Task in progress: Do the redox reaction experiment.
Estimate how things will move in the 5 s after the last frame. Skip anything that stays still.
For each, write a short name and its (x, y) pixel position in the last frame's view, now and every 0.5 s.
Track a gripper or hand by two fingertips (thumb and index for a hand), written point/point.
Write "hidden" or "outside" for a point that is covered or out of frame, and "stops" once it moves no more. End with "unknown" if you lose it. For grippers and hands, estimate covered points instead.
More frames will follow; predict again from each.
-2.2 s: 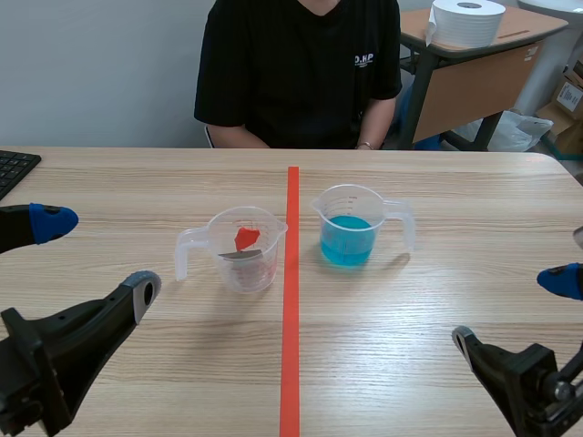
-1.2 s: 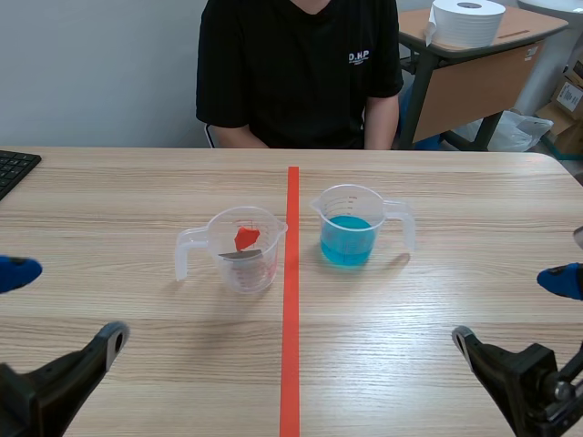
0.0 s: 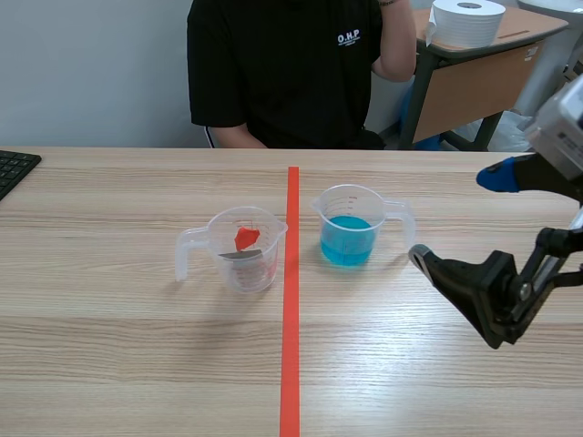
metal strip with red clip: (245, 257) (245, 257) (245, 257) (245, 257) (247, 250) (249, 240) (250, 227) (250, 196) (269, 153) (317, 132) (365, 110)
robot's right gripper: (416, 255)/(476, 185) (325, 263)/(371, 186) (262, 281)/(298, 196) (234, 260)/(266, 179) (238, 242)/(260, 186) (246, 207)/(252, 193) (243, 182)/(244, 180) (239, 159)/(240, 157) (244, 61)/(245, 58) (334, 6)/(335, 4) (375, 25)/(376, 23)

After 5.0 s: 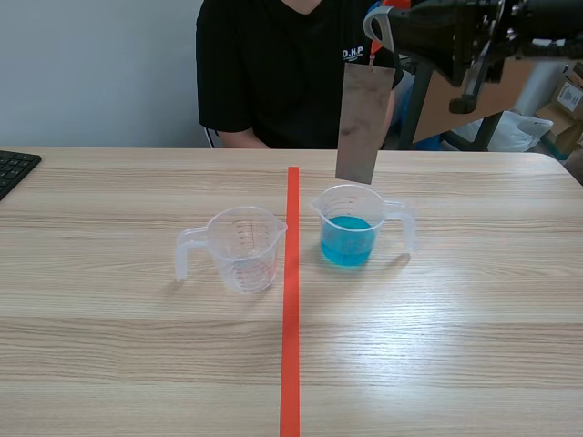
robot's left gripper: outside outside outside outside outside (57, 273)/(57, 273) (215, 205)/(215, 205) (292, 188)/(292, 188) (324, 175)/(324, 175) (334, 167)/(334, 167) (323, 164)/(323, 164)
robot's right gripper: (375, 25)/(376, 23) (386, 46)/(387, 45) (381, 29)/(382, 28) stops

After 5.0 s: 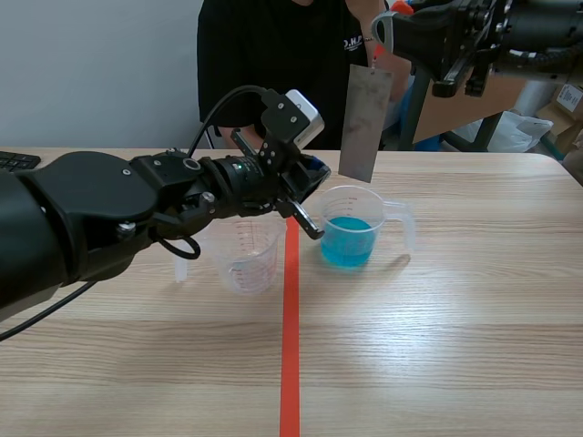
metal strip with red clip: (368, 112) (368, 112) (368, 112) (368, 112) (369, 115) (368, 125) (363, 155) (362, 185) (361, 192) stops
human hand on the right: outside outside outside outside outside (375, 0)/(339, 1) (401, 15)/(355, 19) (370, 71)/(363, 78) outside outside outside
robot's left gripper: (323, 164)/(323, 164) (316, 170)/(316, 170) (316, 170)/(316, 170) (294, 162)/(294, 162) (139, 195)/(139, 195) outside outside outside outside stops
robot's right gripper: (380, 26)/(382, 25) (380, 26)/(382, 25) (380, 26)/(382, 25) (380, 27)/(382, 26) (380, 32)/(382, 31) (380, 42)/(381, 41) (371, 83)/(372, 82) (366, 129)/(367, 129) (363, 138)/(364, 137) stops

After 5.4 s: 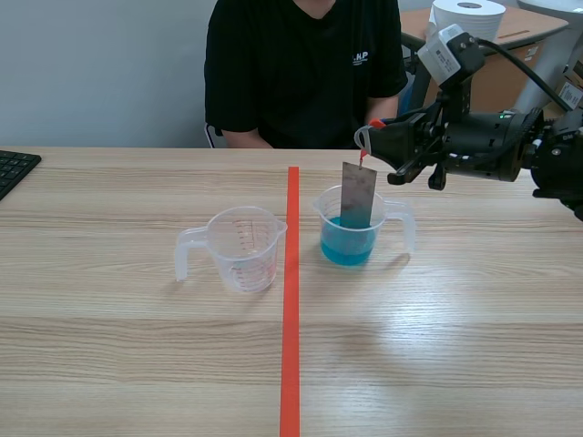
metal strip with red clip: (358, 194) (359, 170) (361, 146) (373, 110) (377, 98) (377, 99) (377, 102) (377, 105) stops
robot's left gripper: outside outside outside outside outside (73, 231)/(73, 231) (222, 201)/(222, 201) (270, 195)/(270, 195) (296, 193)/(296, 193) (322, 177)/(322, 177) (326, 162)/(326, 162)
robot's right gripper: (361, 137)/(362, 136) (365, 121)/(366, 120) (374, 65)/(375, 65) (394, 14)/(395, 14) outside outside (399, 6)/(400, 6) stops

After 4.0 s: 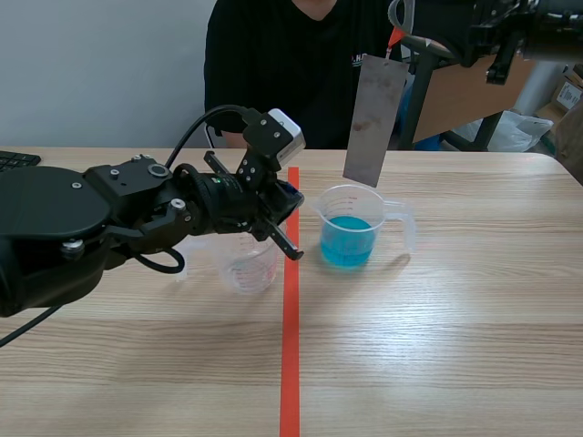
metal strip with red clip: (377, 108) (377, 108) (377, 108) (377, 108) (377, 108) (377, 108) (377, 111) (377, 126) (370, 140) (366, 167) (363, 188)
robot's left gripper: (296, 193)/(296, 193) (322, 177)/(322, 177) (326, 162)/(326, 162) (327, 163)/(327, 163) (327, 162)/(327, 162) (251, 192)/(251, 192) (59, 281)/(59, 281) outside outside outside outside
robot's right gripper: (399, 9)/(400, 9) (399, 9)/(400, 9) (399, 9)/(400, 9) (399, 9)/(400, 9) (399, 9)/(400, 9) (399, 9)/(400, 9) (399, 10)/(400, 10) (390, 33)/(391, 32) (386, 56)/(387, 55) (376, 88)/(377, 87) (368, 137)/(369, 136)

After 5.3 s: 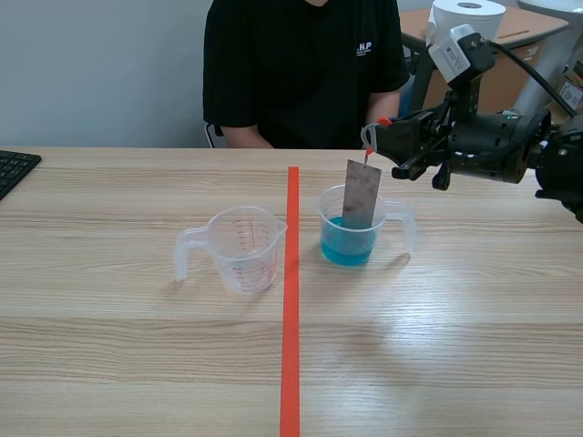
metal strip with red clip: (362, 192) (361, 193) (361, 193) (361, 192) (361, 191) (363, 178) (361, 148) (355, 119) (357, 115) (359, 110) (361, 106)
robot's left gripper: outside outside outside outside outside outside outside outside outside outside (47, 205)/(47, 205)
robot's right gripper: (367, 136)/(368, 136) (366, 136)/(367, 136) (366, 136)/(367, 136) (366, 136)/(367, 136) (365, 135)/(366, 135) (363, 113)/(364, 112) (368, 67)/(369, 67) (370, 24)/(371, 23) (378, 3)/(380, 3) stops

